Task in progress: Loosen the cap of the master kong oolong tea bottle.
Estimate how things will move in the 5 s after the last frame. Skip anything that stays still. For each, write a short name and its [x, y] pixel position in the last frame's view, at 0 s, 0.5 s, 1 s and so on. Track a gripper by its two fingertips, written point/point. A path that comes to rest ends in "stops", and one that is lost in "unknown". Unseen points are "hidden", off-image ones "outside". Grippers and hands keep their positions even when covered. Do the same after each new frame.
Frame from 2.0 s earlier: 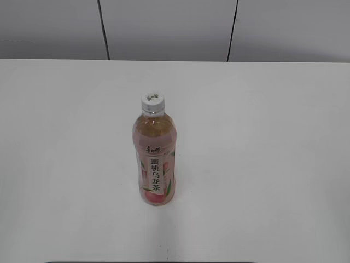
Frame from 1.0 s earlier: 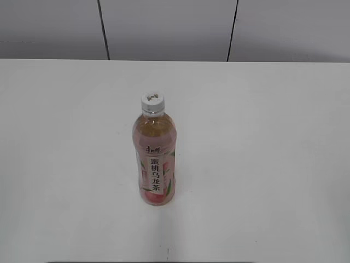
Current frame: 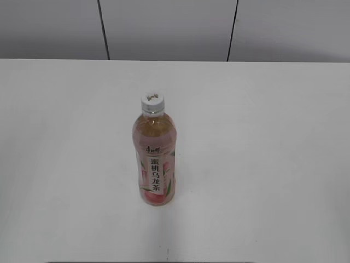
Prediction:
robot's left gripper: outside outside outside [3, 86]/[34, 87] [17, 108]/[46, 114] [57, 133]/[80, 146] [80, 144]/[103, 168] [105, 136]/[124, 164] [123, 129]/[140, 156] [143, 129]/[158, 155] [151, 130]/[166, 155]

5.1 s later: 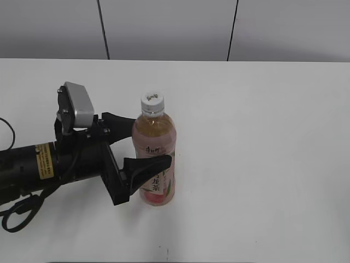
robot's left gripper: [151, 130]/[166, 155] [152, 130]/[166, 155] [152, 131]/[166, 155] [153, 126]/[169, 151] [155, 126]/[169, 147] [156, 127]/[168, 146] [156, 127]/[168, 146] [156, 127]/[168, 146] [157, 129]/[169, 149] [159, 131]/[169, 152] [160, 133]/[170, 153]
robot's right gripper: outside outside outside outside outside outside outside outside outside outside [303, 15]/[320, 3]

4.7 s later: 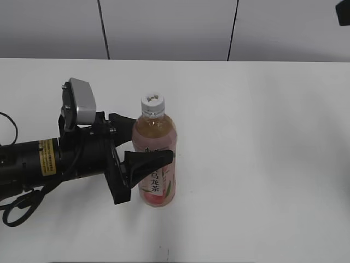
robot's right gripper: [340, 23]/outside [260, 34]/[274, 15] [180, 56]/[197, 41] [149, 74]/[172, 61] [145, 83]/[171, 74] [141, 102]/[167, 92] [141, 108]/[162, 99] [146, 107]/[159, 98] [151, 109]/[154, 95] [156, 110]/[148, 94] [159, 109]/[141, 97]

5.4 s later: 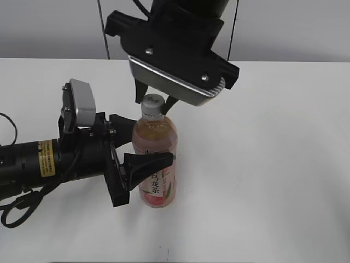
robot's right gripper: [160, 107]/[140, 98] [159, 106]/[138, 99] [157, 108]/[136, 99] [144, 123]/[109, 93] [132, 115]/[121, 79] [136, 104]/[140, 70] [133, 103]/[144, 74] [142, 78]/[175, 67] [128, 94]/[164, 87] [128, 104]/[162, 96] [130, 103]/[162, 96]

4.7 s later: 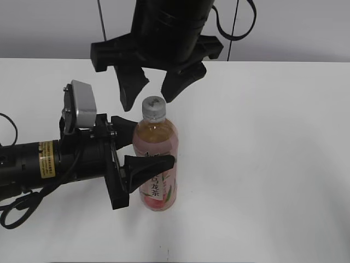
robot's right gripper: [129, 103]/[163, 96] [132, 101]/[162, 94] [139, 113]/[167, 103] [143, 108]/[163, 101] [144, 109]/[160, 101] [147, 113]/[154, 99] [152, 114]/[149, 98] [158, 113]/[143, 99] [161, 109]/[140, 103] [161, 107]/[140, 105] [161, 104]/[141, 104]

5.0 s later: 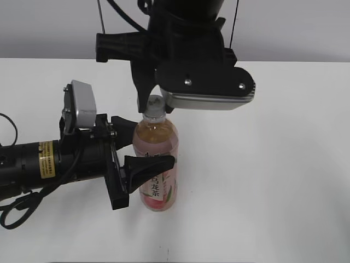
white bottle cap: [155, 106] [155, 105] [155, 93] [166, 79] [217, 66] [255, 97] [266, 139] [262, 159] [257, 177] [256, 180] [255, 182]
robot's right gripper: [161, 104]/[141, 104] [162, 103]/[141, 103] [160, 93]/[138, 92] [173, 80]/[152, 73] [230, 65]/[217, 52] [257, 105]/[252, 92] [268, 147]/[267, 135] [260, 163]/[262, 151] [253, 182]/[258, 168] [245, 178]/[260, 160] [279, 159]/[300, 141]

